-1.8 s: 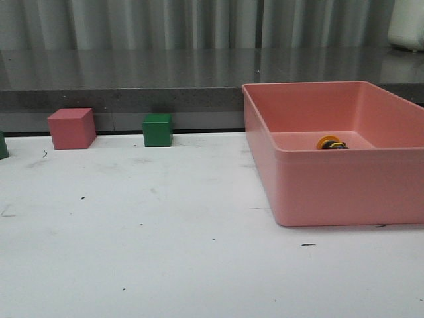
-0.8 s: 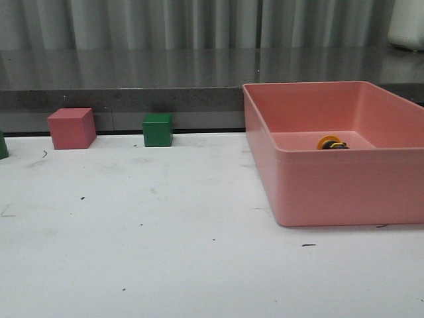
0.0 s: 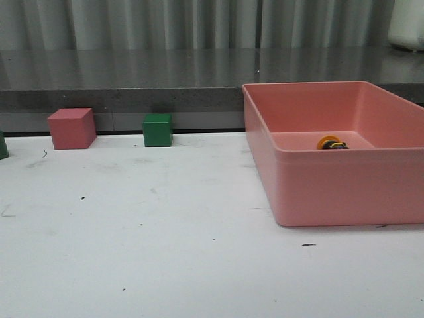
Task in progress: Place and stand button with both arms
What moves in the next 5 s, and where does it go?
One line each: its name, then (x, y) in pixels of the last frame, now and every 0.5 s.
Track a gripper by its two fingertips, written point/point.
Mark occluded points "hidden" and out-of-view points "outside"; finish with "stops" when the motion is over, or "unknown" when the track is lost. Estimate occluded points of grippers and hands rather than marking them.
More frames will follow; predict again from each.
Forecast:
yellow-capped push button: (335, 151) (335, 151) (335, 151) (335, 151) (335, 151) (335, 151) (335, 151) (342, 138) (290, 85) (189, 145) (148, 188)
robot's right gripper: outside outside outside outside (348, 106)/(395, 106) (328, 143)/(368, 143) (318, 160)/(349, 159) (329, 146)/(350, 146) (269, 91)/(291, 91) (162, 156)/(188, 153) (136, 197)/(161, 196)

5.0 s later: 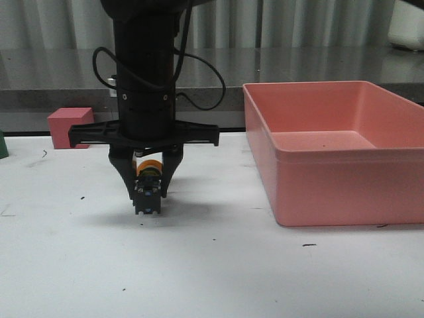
yellow-capped push button: (148, 187) (141, 196) stops
robot's left gripper: outside outside outside outside outside outside outside outside (25, 66)/(78, 62) (107, 143)/(155, 143) (115, 182)/(160, 179)
robot's right gripper: (137, 196)/(161, 195) (128, 204)/(152, 205) (123, 204)/(160, 205) (115, 56)/(157, 56) outside outside outside stops

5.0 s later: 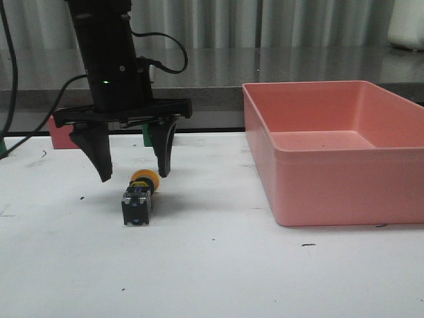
yellow-capped push button: (140, 197) (140, 197) (139, 197) (98, 148) (44, 146) (7, 145) (34, 149) (54, 173) (64, 185) stops
robot's left gripper: (115, 182)/(159, 179) (132, 201)/(169, 197) (136, 198)/(162, 196) (98, 140)/(125, 141) outside/(28, 100) outside/(13, 121) (24, 135)/(48, 135) (49, 158)/(72, 159) (60, 174)/(82, 174) (48, 153)/(78, 153) outside

